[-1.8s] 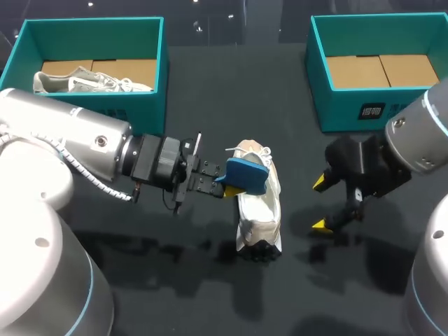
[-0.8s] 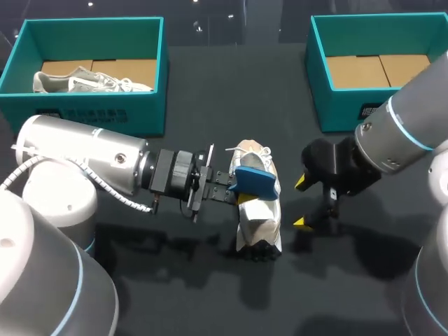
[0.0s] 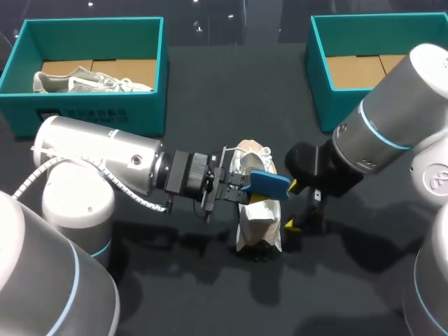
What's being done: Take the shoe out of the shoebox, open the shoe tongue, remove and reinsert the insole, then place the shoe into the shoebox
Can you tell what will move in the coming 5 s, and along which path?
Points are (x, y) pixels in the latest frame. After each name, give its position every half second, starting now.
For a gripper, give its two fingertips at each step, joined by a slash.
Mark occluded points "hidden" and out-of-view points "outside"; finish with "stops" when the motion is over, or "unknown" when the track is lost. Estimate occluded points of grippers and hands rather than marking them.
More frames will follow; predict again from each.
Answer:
blue and black insole: (267, 185) (268, 184) (269, 189) (267, 193) (264, 198) (261, 204) (259, 207) (260, 206) (259, 204) (258, 201) (257, 200)
robot's left gripper: (270, 196)/(269, 199) (272, 196)/(271, 198) (275, 198)/(274, 200) (276, 199)/(276, 202) (270, 203)/(270, 206) (268, 207)/(268, 210) (267, 209)/(267, 212) (268, 209)/(267, 211) (266, 207)/(265, 209) (264, 205)/(264, 207) (262, 205)/(262, 207)

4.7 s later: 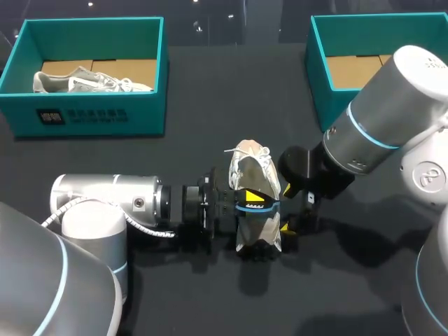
blue and black insole: (257, 201) (257, 200) (257, 200) (258, 200) (260, 201) (262, 199) (258, 195) (259, 194) (260, 194) (259, 193) (258, 191)
robot's left gripper: (263, 204)/(263, 206) (261, 204)/(261, 206) (262, 200)/(262, 202) (265, 193)/(265, 206) (268, 195)/(268, 208) (269, 204)/(269, 207) (263, 202)/(263, 205) (265, 201)/(265, 204) (269, 199)/(268, 210) (269, 207)/(268, 209) (262, 199)/(262, 202)

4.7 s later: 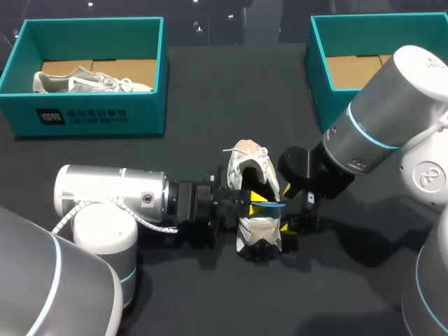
robot's left gripper: (266, 204)/(266, 206) (263, 200)/(263, 203) (270, 199)/(268, 214) (264, 204)/(264, 206) (267, 199)/(266, 206) (265, 204)/(262, 215) (267, 208)/(267, 210) (263, 199)/(258, 218) (248, 196)/(240, 214) (222, 191)/(214, 201) (205, 188)/(205, 188)
robot's right gripper: (284, 233)/(286, 202) (284, 233)/(286, 202) (284, 233)/(286, 202) (284, 233)/(286, 202) (284, 233)/(286, 202) (284, 233)/(286, 202) (284, 233)/(286, 202) (285, 233)/(287, 201) (306, 226)/(308, 195) (328, 221)/(327, 189) (329, 222)/(328, 189)

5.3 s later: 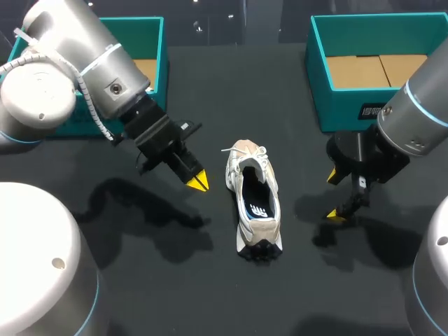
robot's left gripper: (205, 190)/(205, 190) (218, 183)/(218, 183) (243, 187)/(243, 187) (250, 195)/(250, 195) (252, 213)/(252, 213) (250, 218)/(250, 218) (248, 218)/(247, 218) (254, 229)/(253, 229) (260, 228)/(259, 228) (259, 226)/(259, 226) (259, 205)/(259, 205)
robot's right gripper: (331, 220)/(331, 188) (357, 218)/(358, 186) (365, 219)/(366, 187) (365, 219)/(366, 187) (383, 217)/(384, 185) (392, 220)/(393, 187) stops

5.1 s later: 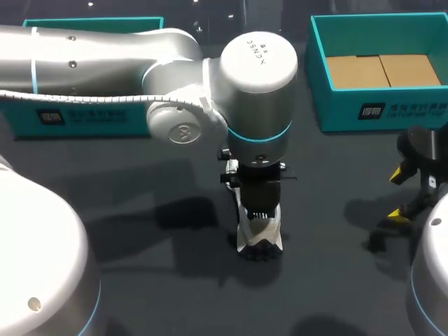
robot's left gripper: (258, 202)/(258, 202) (261, 199)/(251, 199) (266, 197)/(248, 199) (274, 192)/(236, 195) (275, 183)/(238, 187) (259, 166)/(242, 169) (259, 159)/(245, 162) (261, 183)/(254, 184) (264, 188)/(255, 190) (268, 193)/(254, 196) (270, 184)/(232, 201)

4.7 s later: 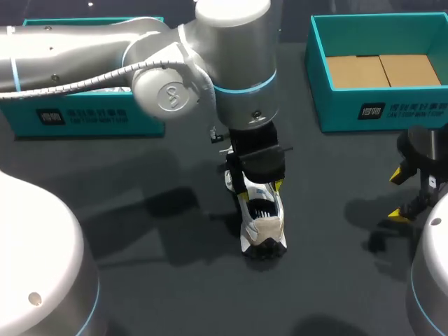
white and beige sneaker: (256, 200) (256, 200) (256, 200) (256, 200) (256, 200) (256, 200) (256, 200) (256, 200) (257, 198) (250, 171) (233, 126)
robot's left gripper: (271, 191)/(249, 198) (271, 183)/(234, 203) (265, 182)/(242, 214) (260, 191)/(259, 228) (263, 204)/(266, 241) (265, 219)/(270, 255) (264, 229)/(268, 256) (264, 233)/(268, 255) (267, 244)/(269, 254) (264, 232)/(264, 239) (237, 170)/(237, 176)

